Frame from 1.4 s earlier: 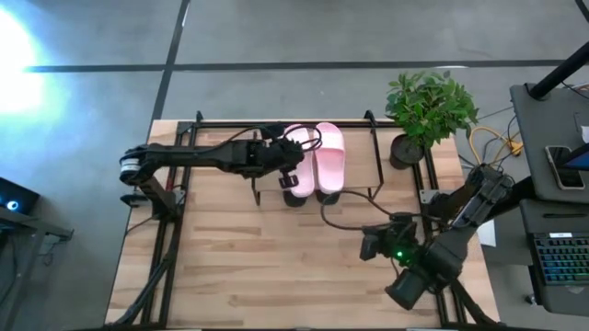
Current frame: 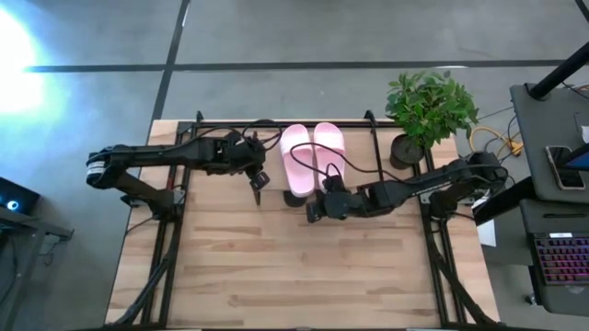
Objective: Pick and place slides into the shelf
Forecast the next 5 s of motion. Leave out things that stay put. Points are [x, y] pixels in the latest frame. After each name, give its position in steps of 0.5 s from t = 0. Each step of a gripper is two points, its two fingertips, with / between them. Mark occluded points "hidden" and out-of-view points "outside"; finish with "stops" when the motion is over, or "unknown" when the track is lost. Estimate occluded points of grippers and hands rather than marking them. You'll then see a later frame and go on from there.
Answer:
robot's left gripper: [257, 155]/[261, 161] [259, 151]/[263, 156] [265, 155]/[269, 160] [272, 149]/[275, 153] [277, 143]/[281, 148] [283, 153]/[284, 158] [279, 176]/[274, 182] [288, 190]/[283, 196] [257, 168]/[254, 174] [238, 173]/[237, 178] [227, 173]/[227, 179]
robot's right gripper: [308, 205]/[308, 205] [305, 200]/[305, 200] [305, 208]/[305, 208] [324, 199]/[324, 199] [340, 185]/[340, 185] [338, 203]/[338, 203] [347, 241]/[347, 241] [355, 228]/[355, 228] [370, 200]/[370, 200] [369, 195]/[369, 195] [372, 204]/[372, 204]

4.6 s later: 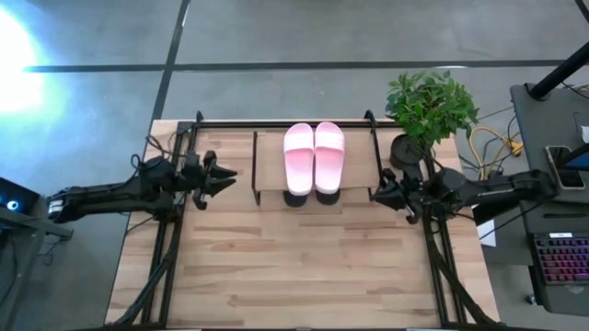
robot's left gripper: [236, 173]/[235, 178] [224, 172]/[224, 177] [222, 171]/[222, 176] [229, 173]/[229, 178] [230, 173]/[230, 177] [234, 176]/[234, 180] stops
robot's right gripper: [370, 197]/[370, 197] [373, 204]/[373, 204] [384, 198]/[384, 198] [380, 201]/[380, 201] [377, 204]/[377, 204] stops

